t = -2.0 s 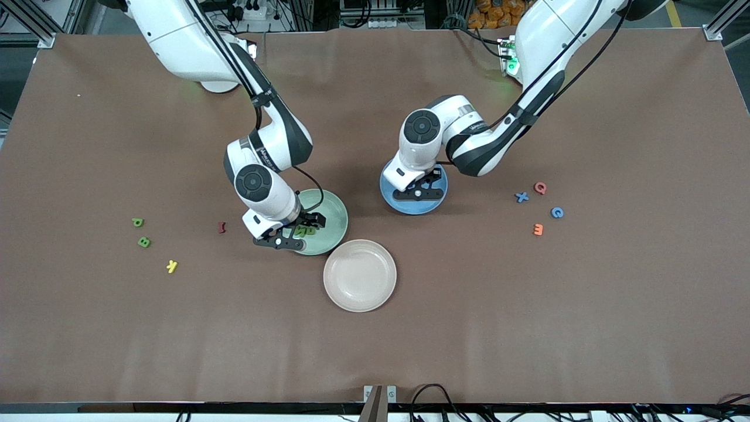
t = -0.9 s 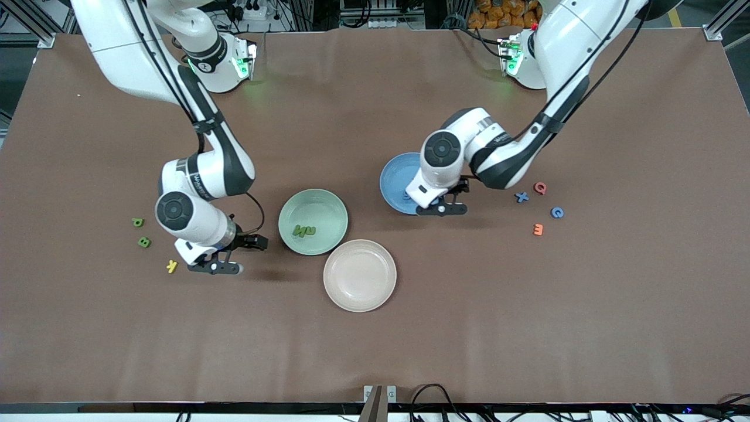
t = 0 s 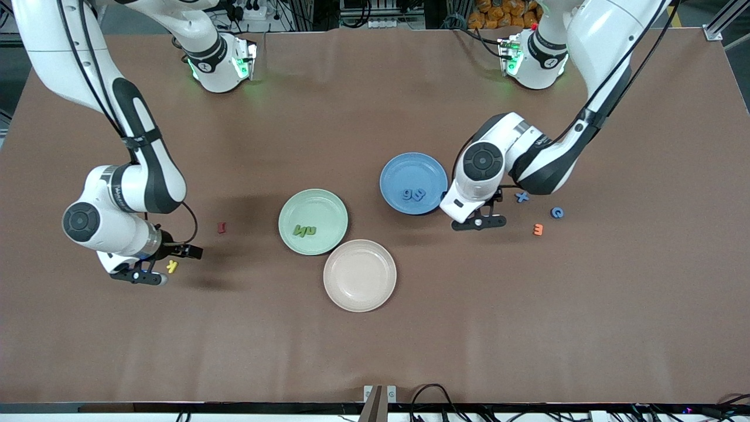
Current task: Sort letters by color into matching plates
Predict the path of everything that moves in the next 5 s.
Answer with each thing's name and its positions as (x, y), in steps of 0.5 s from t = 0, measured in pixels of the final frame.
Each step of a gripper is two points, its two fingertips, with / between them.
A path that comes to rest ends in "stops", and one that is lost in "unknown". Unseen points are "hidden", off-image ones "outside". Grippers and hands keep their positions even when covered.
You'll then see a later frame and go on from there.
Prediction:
robot's left gripper: (452, 205)/(485, 202) (463, 210)/(496, 205) (463, 209)/(496, 204) (471, 212)/(504, 208) (495, 220)/(529, 215) (509, 225)/(543, 218) (525, 229)/(557, 223) (525, 225)/(557, 219) (535, 218)/(567, 214) (545, 217)/(576, 215) (551, 215)/(582, 214)
robot's right gripper: (169, 251)/(199, 256) (146, 248)/(175, 254) (129, 243)/(158, 250) (123, 240)/(151, 248) (125, 240)/(152, 248) (128, 238)/(153, 247) (131, 235)/(156, 244) (132, 234)/(156, 242) (136, 236)/(154, 242) stops

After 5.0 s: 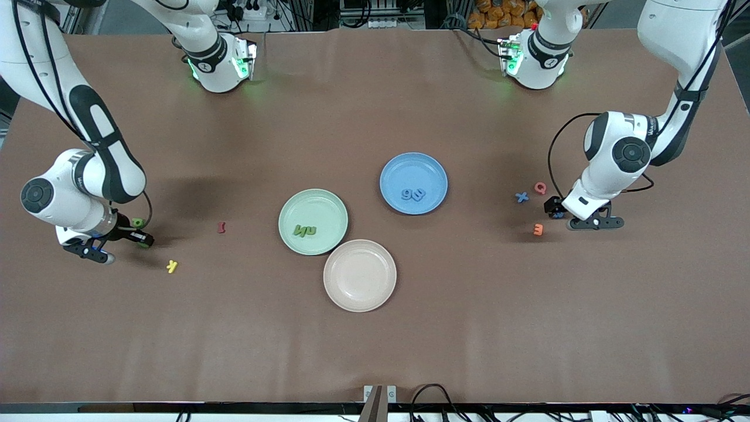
green letter B: (144, 243) (144, 243) (144, 243) (144, 243) (145, 244) (146, 245) (147, 246) (154, 246) (166, 246) (191, 243) (217, 240)
round blue letter G: (558, 212) (558, 212) (558, 212) (558, 212) (559, 213) (561, 214) (563, 215) (563, 215) (561, 216) (549, 219) (524, 216)
robot's left gripper: (551, 215)/(582, 214) (548, 213)/(579, 213) (549, 212)/(579, 212) (549, 212)/(578, 212) (548, 214)/(574, 214) (555, 215)/(577, 215) (556, 215)/(574, 216) (559, 217)/(571, 217) (558, 218)/(569, 218) (546, 221)/(557, 221) (519, 220)/(530, 220)
robot's right gripper: (139, 238)/(151, 242) (139, 239)/(150, 243) (140, 239)/(150, 243) (140, 239)/(150, 243) (141, 241)/(151, 243) (138, 244)/(149, 245) (143, 247)/(154, 247) (150, 247)/(162, 247) (160, 247)/(171, 246) (183, 244)/(195, 243) (212, 240)/(224, 240)

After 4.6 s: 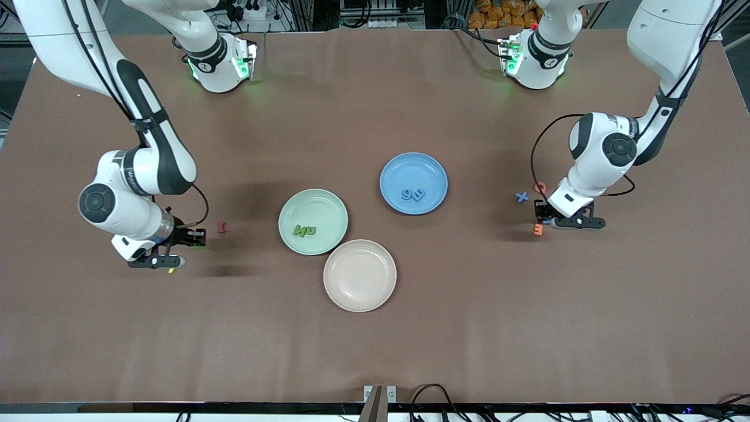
green letter B: (197, 243) (223, 239) (249, 235) (268, 227) (286, 222) (300, 218) stops
round blue letter G: (546, 219) (518, 215) (490, 210) (453, 198) (437, 191) (430, 190) stops
robot's left gripper: (540, 221)/(552, 221) (514, 219)/(526, 219) (483, 212)/(494, 212) (447, 198)/(458, 197) (433, 190)/(444, 189) (424, 187)/(438, 186) (417, 189)/(445, 184) (426, 194)/(455, 189) (457, 201)/(488, 199) (474, 203)/(504, 203) (492, 205)/(521, 207)
robot's right gripper: (191, 243)/(203, 243) (219, 239)/(230, 239) (243, 233)/(255, 233) (262, 227)/(273, 226) (279, 221)/(290, 220) (290, 216)/(305, 216) (285, 216)/(316, 215) (272, 222)/(303, 220) (242, 235)/(273, 230) (211, 244)/(243, 238) (182, 250)/(215, 243)

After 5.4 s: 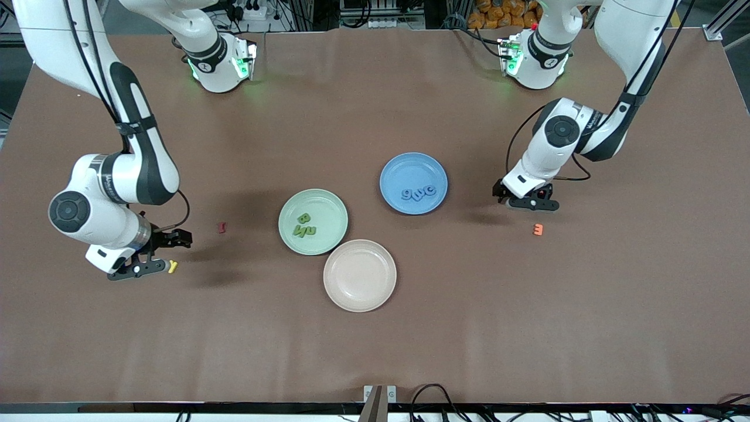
robot's left gripper: (499, 201)/(529, 204) (509, 202)/(539, 204) (509, 203)/(538, 203) (506, 201)/(535, 200) (508, 201)/(532, 200) (510, 202)/(529, 201) (513, 203)/(524, 202) (513, 203)/(524, 202) (508, 204)/(518, 203) (498, 205)/(508, 204) (478, 203)/(489, 201)
robot's right gripper: (155, 252)/(188, 245) (131, 251)/(165, 243) (112, 249)/(145, 240) (107, 237)/(139, 229) (115, 227)/(145, 220) (117, 223)/(147, 216) (119, 222)/(149, 216) (123, 222)/(152, 215) (129, 222)/(149, 218) stops

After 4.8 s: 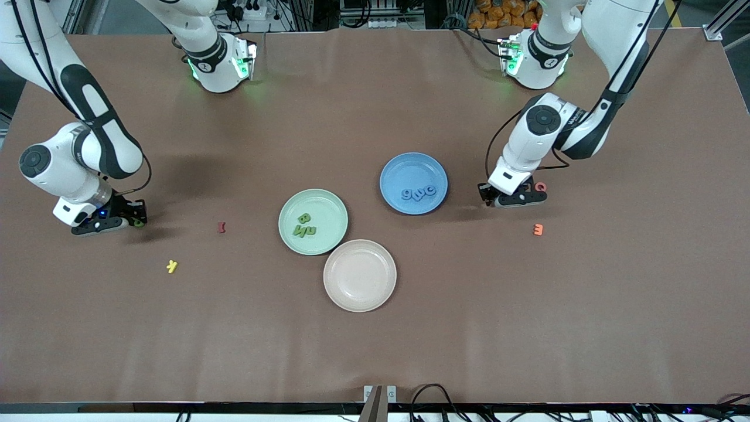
small green letter: (138, 222) (138, 223) (142, 226) (147, 230) (158, 234) (175, 238) (200, 238) (230, 234) (257, 229) (280, 224) (292, 221)
robot's left gripper: (487, 204)/(498, 203) (466, 202)/(476, 200) (446, 198)/(456, 195) (422, 193)/(432, 189) (418, 191)/(429, 187) (409, 194)/(436, 184) (421, 205)/(451, 196) (446, 218)/(478, 211) (485, 223)/(521, 219) (525, 219)/(564, 217) (548, 211)/(589, 209)
robot's right gripper: (133, 223)/(144, 220) (133, 223)/(143, 221) (135, 225)/(145, 223) (143, 230)/(153, 228) (154, 234)/(164, 232) (171, 238)/(181, 237) (197, 237)/(207, 237) (230, 233)/(240, 234) (255, 228)/(265, 229) (281, 223)/(290, 224) (294, 219)/(303, 221)

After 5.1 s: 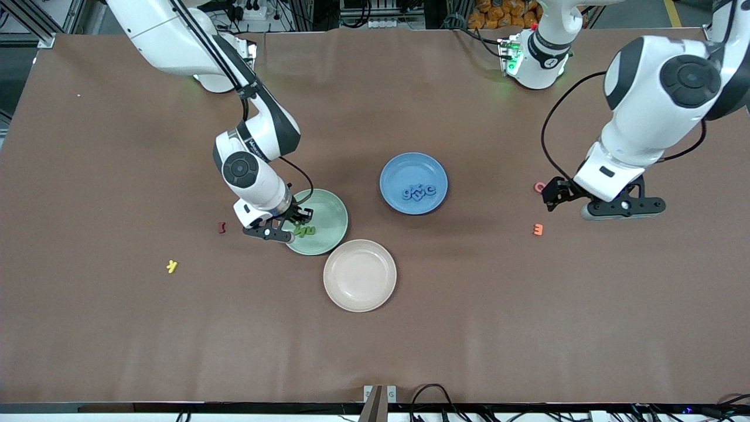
robot's left gripper: (551, 208)/(592, 206) (573, 192)/(617, 187) (594, 184)/(639, 178) (609, 176)/(657, 169) (616, 167)/(664, 160) (621, 162)/(671, 156) (625, 159)/(678, 160) (625, 159)/(678, 160) (621, 159)/(673, 161) (615, 158)/(665, 160) (614, 153)/(664, 155)
robot's right gripper: (293, 220)/(304, 221) (282, 219)/(310, 224) (249, 233)/(279, 235) (210, 244)/(241, 245) (167, 252)/(199, 252) (144, 251)/(177, 251) (127, 245)/(162, 244) (104, 242)/(142, 242) (79, 229)/(120, 230) (54, 225)/(98, 226) (39, 215)/(85, 217)

